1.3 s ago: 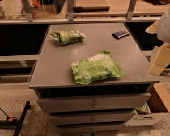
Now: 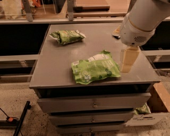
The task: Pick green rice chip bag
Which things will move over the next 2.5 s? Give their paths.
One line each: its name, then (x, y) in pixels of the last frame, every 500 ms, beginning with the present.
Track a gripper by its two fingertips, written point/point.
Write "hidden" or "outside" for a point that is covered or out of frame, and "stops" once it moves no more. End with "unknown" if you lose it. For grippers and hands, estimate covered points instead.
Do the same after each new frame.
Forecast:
green rice chip bag: (96, 68) (96, 68) (96, 68) (93, 71) (93, 70) (95, 69)
robot gripper: (124, 74)/(112, 34) (111, 76)/(97, 40) (103, 78)/(90, 50) (97, 79)/(85, 58) (95, 76)/(86, 60) (96, 72)/(88, 60)

